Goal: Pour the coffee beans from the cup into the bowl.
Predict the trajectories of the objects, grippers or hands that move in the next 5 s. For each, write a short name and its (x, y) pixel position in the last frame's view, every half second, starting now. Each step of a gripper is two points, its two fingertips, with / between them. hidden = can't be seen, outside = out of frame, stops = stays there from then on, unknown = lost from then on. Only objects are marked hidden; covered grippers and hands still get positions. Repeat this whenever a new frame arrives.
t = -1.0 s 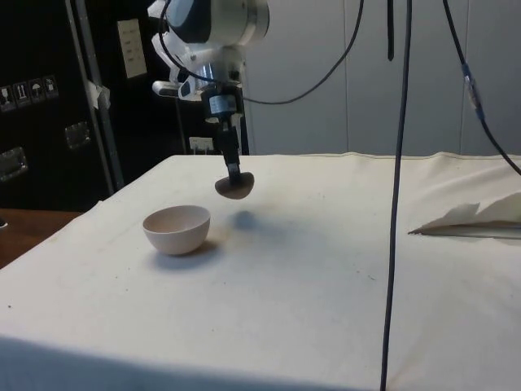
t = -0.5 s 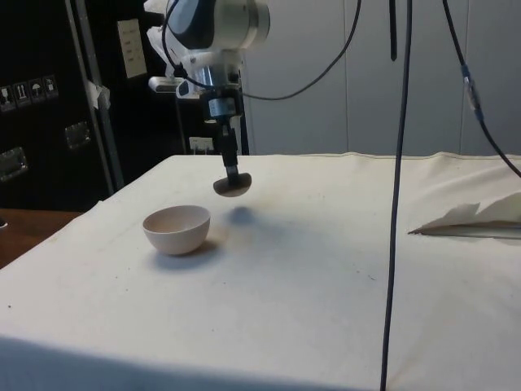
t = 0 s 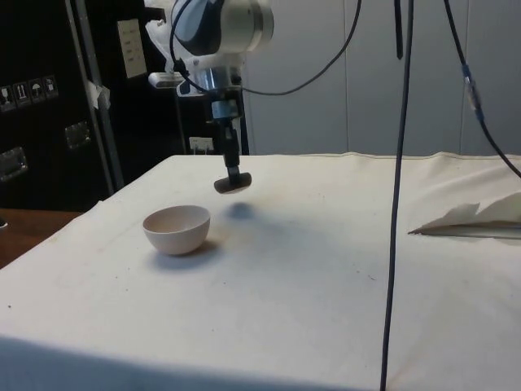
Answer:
small brown cup: (233, 182) (237, 178) (243, 175) (247, 173) (249, 172) (251, 172) (254, 179) stops
black robot gripper: (234, 179)/(235, 183) (238, 176)/(240, 180) (244, 173)/(247, 177) (248, 171)/(252, 175) (250, 169)/(254, 173) (253, 169)/(257, 173) (254, 176)/(259, 180) (252, 174)/(265, 184) (247, 166)/(265, 179) (242, 156)/(260, 168) (236, 146)/(255, 157)

